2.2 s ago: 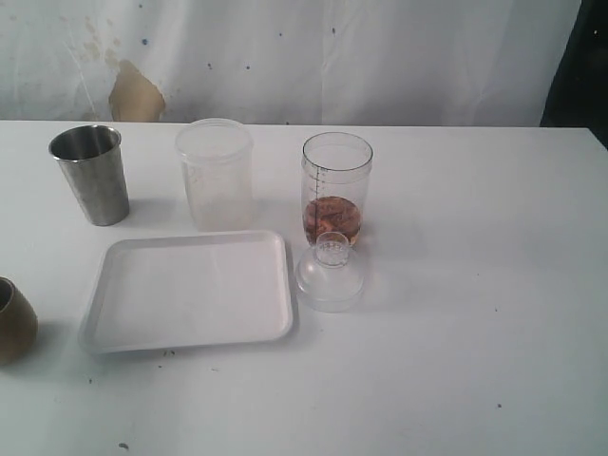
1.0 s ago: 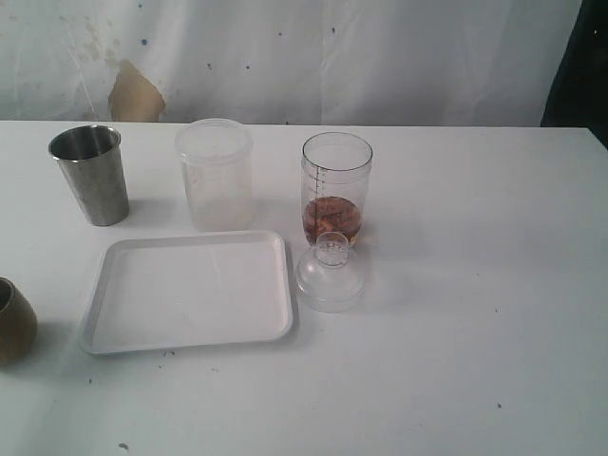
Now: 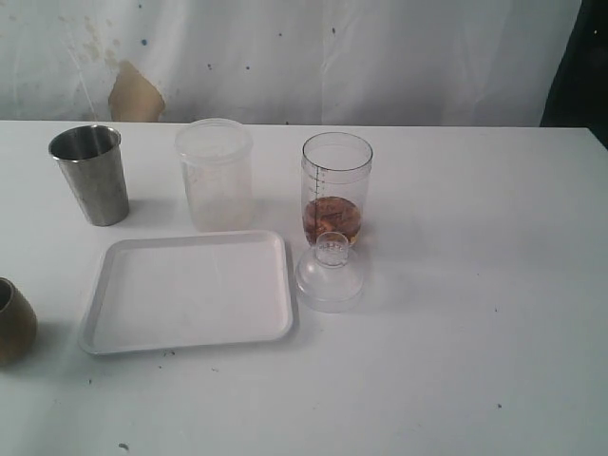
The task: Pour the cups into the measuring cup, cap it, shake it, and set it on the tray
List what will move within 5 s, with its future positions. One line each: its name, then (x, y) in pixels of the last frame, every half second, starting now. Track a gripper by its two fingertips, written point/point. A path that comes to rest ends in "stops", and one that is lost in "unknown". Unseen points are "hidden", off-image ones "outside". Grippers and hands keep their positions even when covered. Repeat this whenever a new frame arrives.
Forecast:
clear domed shaker lid: (331, 273) (331, 273) (331, 273) (331, 273) (331, 273) (333, 279) (339, 289) (342, 295) (340, 296) (337, 296) (337, 268)
robot's right gripper: outside (558, 233)/(561, 233) (397, 281)/(457, 264) (313, 249)/(370, 234) (300, 250)/(355, 238) (313, 254)/(340, 248) (317, 240)/(353, 232) (329, 267)/(379, 254) (312, 285)/(362, 271) (319, 287)/(358, 276) (322, 270)/(360, 258)

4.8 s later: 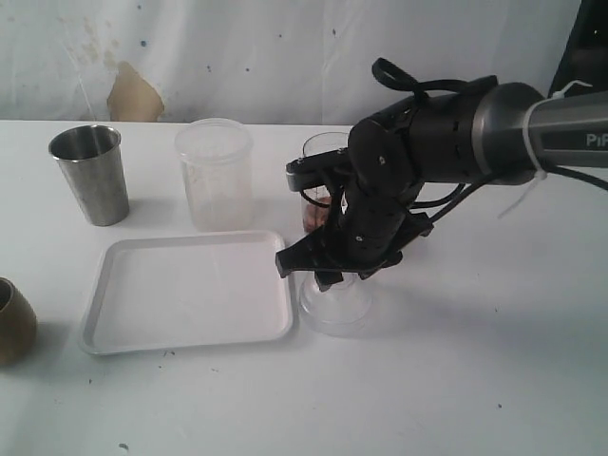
clear domed shaker lid: (335, 295) (340, 227) (349, 127) (339, 123) (332, 122) (338, 133) (339, 138) stops
robot's right gripper: (320, 285)/(358, 274) (327, 220)/(367, 204) (332, 115)/(371, 95) (324, 103)/(357, 91) (318, 104)/(352, 94) (328, 121)/(361, 110) (331, 128)/(364, 118) (332, 128)/(364, 118) (328, 132)/(360, 123) (325, 142)/(370, 129) (312, 105)/(360, 93)

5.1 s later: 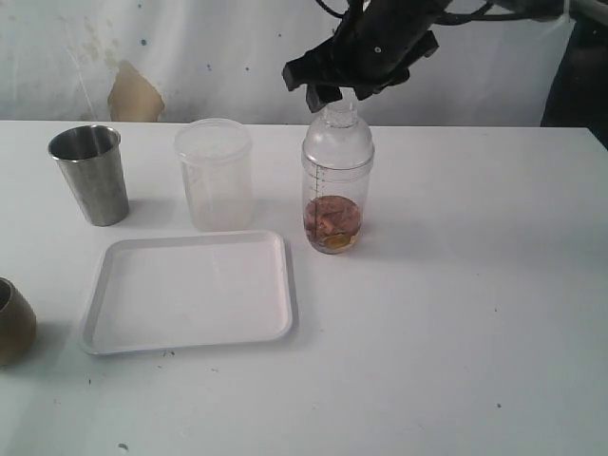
robot's right gripper: (312, 105)/(356, 95) (314, 122)/(358, 112) (318, 124)/(355, 115) (320, 128)/(357, 119) (319, 136)/(370, 125) (331, 138)/(398, 123) (307, 213)/(372, 191) (299, 194)/(364, 179) (294, 184)/(358, 169) (292, 180)/(354, 167) (297, 177)/(355, 166)

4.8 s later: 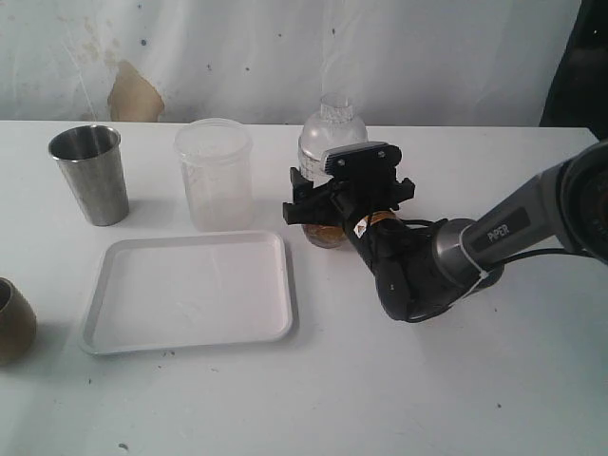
clear domed shaker lid: (333, 133) (340, 121) (387, 73) (395, 57) (376, 63) (313, 92) (357, 41) (296, 41) (333, 20) (349, 34) (366, 50)
clear measuring cup with brown pieces: (331, 188) (338, 180) (379, 153) (384, 149) (362, 161) (333, 177) (360, 137) (313, 136) (340, 111) (362, 123) (386, 138)
robot's right gripper: (297, 177)/(355, 166) (300, 172)/(359, 160) (286, 146)/(354, 117) (284, 156)/(356, 124) (327, 142)/(403, 142) (281, 175)/(349, 129) (304, 116)/(381, 93) (266, 120)/(334, 95) (291, 94)/(358, 80) (309, 76)/(376, 73) (320, 109)/(380, 107)

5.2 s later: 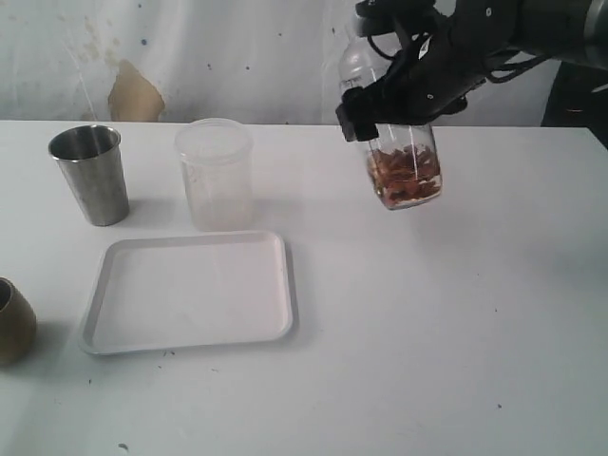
clear domed shaker lid: (372, 57) (323, 68) (277, 84) (265, 80) (255, 81) (255, 91) (254, 88) stops
clear measuring cup with brown pieces: (396, 144) (379, 130) (351, 113) (342, 94) (334, 78) (333, 75) (333, 61) (333, 50) (332, 45) (331, 43) (330, 38)
robot's right gripper: (347, 134)/(408, 116) (336, 133)/(385, 83) (313, 131)/(339, 66) (308, 114)/(316, 43) (310, 119)/(304, 51) (316, 109)/(300, 43) (319, 92)/(297, 26) (324, 86)/(296, 22) (328, 77)/(291, 17) (327, 71)/(289, 11) (327, 69)/(288, 9)

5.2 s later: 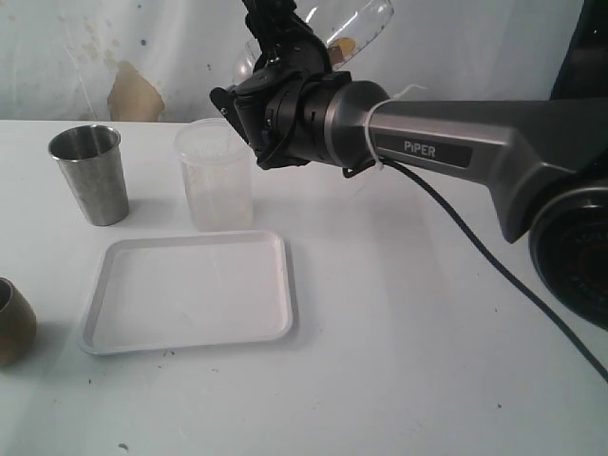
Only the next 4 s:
clear domed shaker lid: (255, 83) (255, 83) (255, 83) (255, 83) (254, 81) (254, 53) (307, 36) (351, 24) (338, 44)
clear measuring cup with brown pieces: (330, 36) (330, 36) (330, 36) (330, 36) (330, 37) (329, 58) (344, 101) (348, 108) (311, 134)
robot's right gripper: (327, 69)/(288, 10) (327, 69)/(288, 10) (327, 69)/(288, 10) (327, 69)/(288, 10) (326, 70)/(288, 10) (298, 85)/(301, 13) (305, 102)/(362, 68) (307, 70)/(373, 69) (280, 102)/(340, 93)

